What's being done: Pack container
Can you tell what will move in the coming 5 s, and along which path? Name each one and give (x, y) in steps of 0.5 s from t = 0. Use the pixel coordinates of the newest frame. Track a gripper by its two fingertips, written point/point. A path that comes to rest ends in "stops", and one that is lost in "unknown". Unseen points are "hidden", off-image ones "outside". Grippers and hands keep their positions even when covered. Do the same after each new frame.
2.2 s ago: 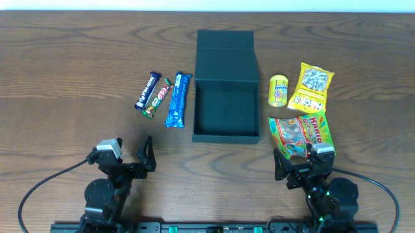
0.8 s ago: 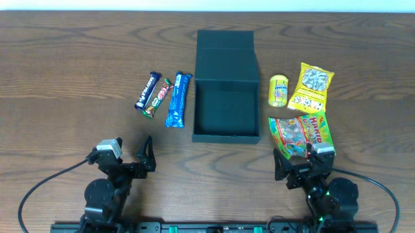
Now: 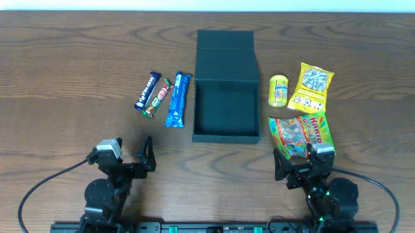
colorful Haribo gummy bag: (302, 135) (302, 135) (302, 135) (302, 135) (302, 135) (300, 131) (298, 126) (296, 129) (295, 126) (295, 123) (291, 116)
robot's right gripper: (276, 150)/(307, 145) (277, 147)/(308, 142) (272, 150)/(300, 145) (288, 127)/(313, 145) (286, 134)/(304, 151) (291, 135)/(304, 152) (298, 142)/(298, 142) (288, 119)/(303, 140) (292, 121)/(301, 141) (298, 128)/(298, 129) (299, 131)/(299, 131)

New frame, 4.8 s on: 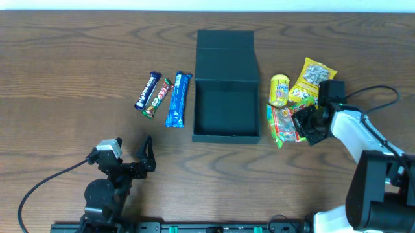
colorful Haribo gummy bag: (295, 121) (284, 109) (237, 86) (217, 103) (210, 109) (218, 112) (224, 114) (225, 114) stops
dark box with hinged lid: (226, 88) (224, 88) (219, 87) (219, 87) (220, 88) (227, 90) (231, 91) stops
robot's right gripper: (297, 129)/(297, 129) (293, 110)/(293, 110) (248, 86)/(248, 86) (216, 102)/(216, 102) (208, 98)/(224, 98) (232, 112)/(252, 115) (239, 104)/(259, 108) (181, 101)/(202, 97) (167, 101)/(187, 100) (167, 105)/(187, 105) (174, 108)/(183, 108)

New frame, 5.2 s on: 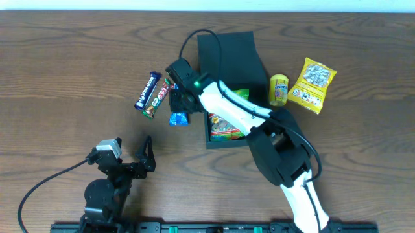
bright blue snack bar: (179, 98) (205, 83) (257, 76) (261, 99) (257, 113) (256, 114) (256, 114) (250, 115) stops
robot's left gripper: (120, 138)/(149, 137) (120, 138)/(149, 137) (120, 138)/(149, 137) (120, 138)/(149, 137) (120, 138)/(149, 137) (120, 138)/(149, 137) (121, 136)/(149, 136) (123, 135)/(154, 137) (128, 98)/(160, 101) (148, 66)/(177, 72) (150, 73)/(178, 75)
robot's right gripper: (174, 106)/(183, 105) (196, 81)/(205, 79) (254, 84)/(263, 84) (259, 107)/(266, 106) (250, 117)/(273, 113) (279, 108)/(284, 108) (277, 123)/(277, 123) (263, 124)/(263, 124) (285, 92)/(290, 93) (318, 83)/(334, 95) (314, 74)/(331, 88)

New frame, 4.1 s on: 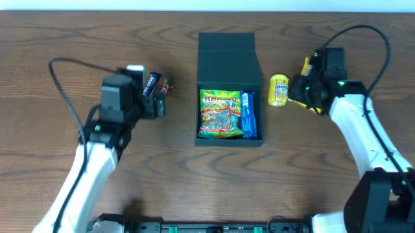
yellow Hacks candy bag: (313, 85) (314, 84) (315, 83) (316, 82) (277, 75) (239, 69) (215, 102) (215, 106) (216, 109) (217, 112) (216, 113)
robot's left gripper: (134, 89)/(164, 92) (149, 70)/(177, 74) (150, 74)/(177, 75) (150, 72)/(177, 73) (146, 77)/(174, 76) (124, 79)/(150, 71) (124, 81)/(150, 74) (126, 88)/(153, 83) (131, 80)/(160, 82) stops
robot's right gripper: (292, 88)/(303, 93) (316, 83)/(333, 96) (313, 74)/(330, 87) (317, 82)/(320, 84) (318, 60)/(318, 60) (240, 68)/(240, 68) (214, 100)/(214, 100) (208, 109)/(227, 108) (231, 88)/(231, 88) (224, 118)/(224, 118) (229, 102)/(229, 102)

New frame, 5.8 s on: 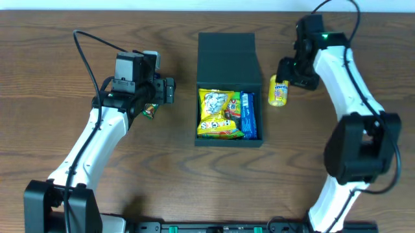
yellow Mentos bottle: (278, 91) (281, 86) (278, 72) (254, 90) (239, 108) (239, 115) stops
robot's left gripper: (147, 81)/(175, 85) (147, 81)/(175, 84) (147, 81)/(175, 84) (146, 81)/(176, 84) (146, 80)/(175, 84) (146, 81)/(175, 84) (146, 84)/(175, 87) (145, 85)/(174, 88) (145, 86)/(174, 89) (148, 93)/(173, 100) (155, 95)/(172, 103)
robot's right gripper: (280, 80)/(300, 85) (274, 91)/(290, 95) (276, 72)/(291, 75) (233, 88)/(249, 88) (233, 113)/(249, 112) (227, 113)/(247, 112) (251, 112)/(251, 112) (247, 124)/(247, 124) (245, 113)/(245, 113) (279, 56)/(279, 56) (280, 55)/(280, 55)

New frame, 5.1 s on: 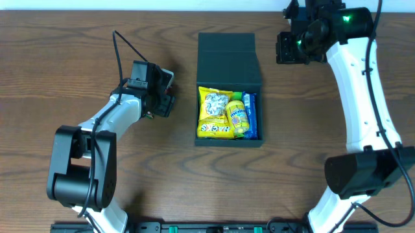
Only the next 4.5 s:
red and green candy bar: (158, 98) (160, 99) (162, 99) (167, 82) (209, 62) (248, 82) (253, 102) (252, 110) stops
robot's left gripper: (155, 97)/(171, 104) (156, 100)/(168, 106) (158, 105)/(165, 108) (161, 101)/(163, 101) (213, 67)/(215, 68) (257, 99)/(259, 100) (245, 103)/(275, 103) (202, 75)/(235, 80) (120, 81)/(150, 85) (130, 95)/(152, 100)
robot's right gripper: (280, 55)/(280, 55) (280, 54)/(280, 54) (280, 54)/(280, 54) (293, 53)/(293, 53) (345, 58)/(345, 58) (358, 59)/(358, 59) stops

